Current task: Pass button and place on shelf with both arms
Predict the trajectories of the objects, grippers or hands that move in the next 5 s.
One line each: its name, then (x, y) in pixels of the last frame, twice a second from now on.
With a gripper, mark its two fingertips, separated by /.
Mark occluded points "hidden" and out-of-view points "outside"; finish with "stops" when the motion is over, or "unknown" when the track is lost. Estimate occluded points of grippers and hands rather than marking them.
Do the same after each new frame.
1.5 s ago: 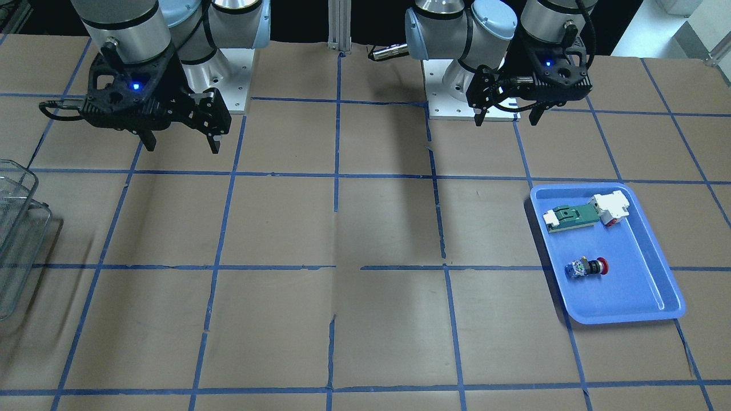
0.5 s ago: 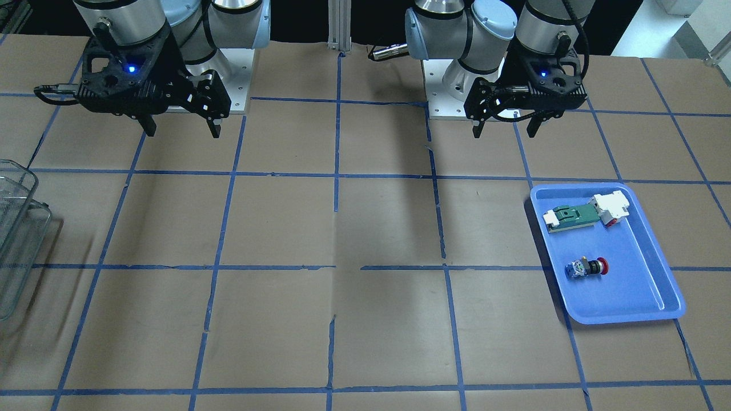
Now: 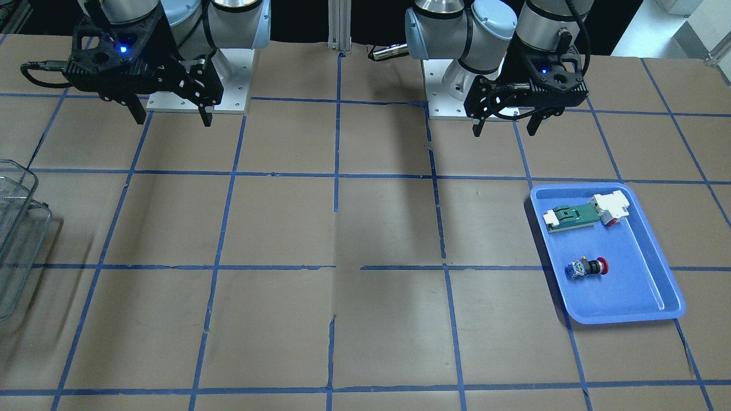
robot's left gripper: (526, 134)/(477, 134) (527, 135)/(477, 135) (530, 137)/(480, 138) (590, 153)/(546, 164) (649, 176)/(628, 200) (641, 195)/(648, 227) (635, 234)/(656, 269) (614, 249)/(638, 285) (602, 251)/(624, 287) (594, 254)/(615, 290) (590, 255)/(610, 289)

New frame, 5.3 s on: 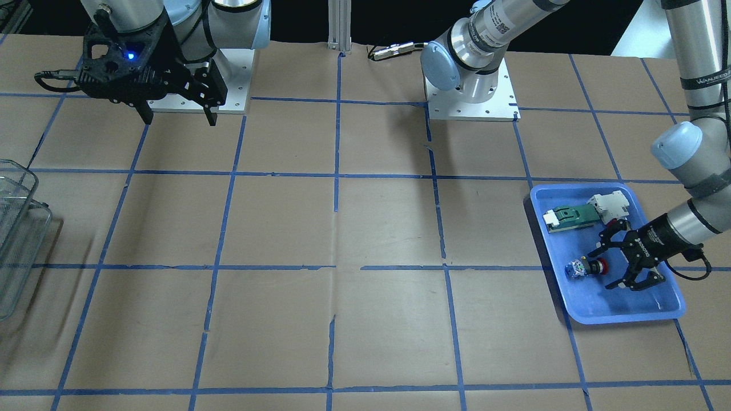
red-capped push button: (587, 267) (590, 265) (558, 256) (507, 244) (456, 233) (372, 192) (327, 170) (291, 152) (284, 142) (278, 132) (274, 124)
robot's left gripper: (589, 256)/(606, 287) (587, 262)/(595, 278) (593, 259)/(601, 275) (567, 256)/(575, 275) (468, 233)/(472, 254) (381, 189)/(383, 210) (327, 165)/(328, 185) (305, 151)/(306, 171) (302, 144)/(302, 165) (298, 137)/(299, 158) (290, 125)/(290, 145)
robot's right gripper: (211, 121)/(152, 119) (210, 121)/(151, 119) (210, 121)/(151, 119) (213, 119)/(153, 120) (229, 101)/(172, 123) (227, 104)/(189, 142) (237, 123)/(218, 165) (251, 118)/(237, 160) (255, 111)/(244, 152) (270, 104)/(256, 146) (273, 102)/(257, 145)

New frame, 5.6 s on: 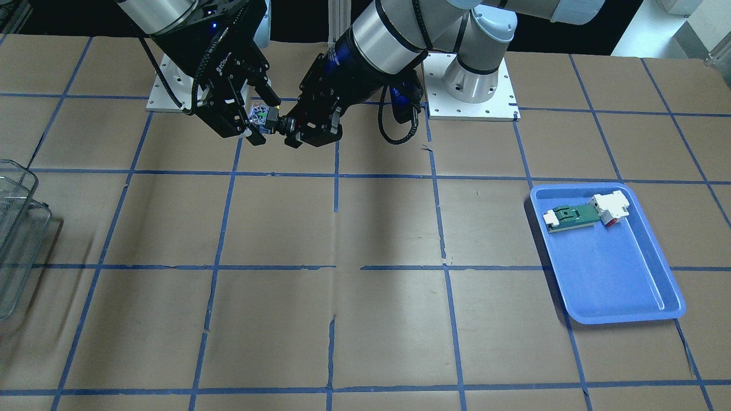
red-capped push button: (272, 119) (273, 117) (268, 117) (201, 133) (135, 148) (44, 165) hidden hidden hidden hidden hidden
robot's left gripper: (290, 123)/(290, 143) (289, 121)/(289, 141) (292, 116)/(292, 144) (311, 113)/(311, 157) (423, 163)/(418, 202) (518, 160)/(498, 193) (536, 148)/(499, 167) (530, 153)/(488, 165) (530, 145)/(481, 146) (532, 134)/(481, 129) (540, 132)/(489, 129)
robot's right gripper: (276, 105)/(261, 141) (274, 113)/(266, 132) (273, 113)/(266, 132) (257, 121)/(250, 140) (141, 141)/(130, 161) (15, 148)/(4, 167) outside outside outside (117, 119)/(70, 160) (176, 135)/(123, 169)

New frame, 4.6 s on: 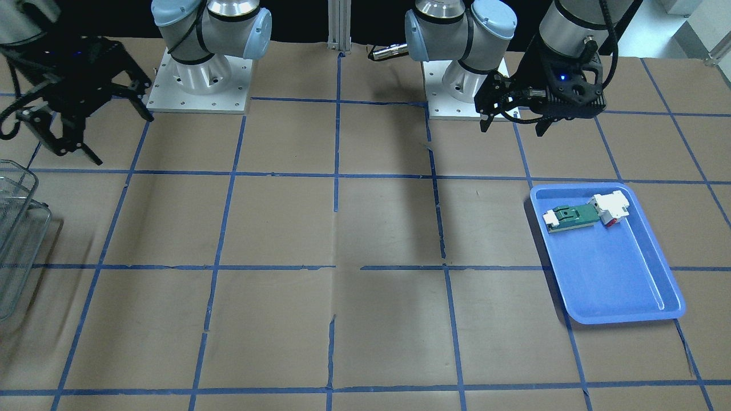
robot's right gripper: (144, 120)/(95, 159) (180, 139)/(125, 172) (197, 143)/(138, 169) (198, 140)/(137, 163) (197, 145)/(135, 161) (201, 144)/(141, 146) (209, 125)/(150, 123) (209, 124)/(152, 120) (209, 126)/(152, 121) stops

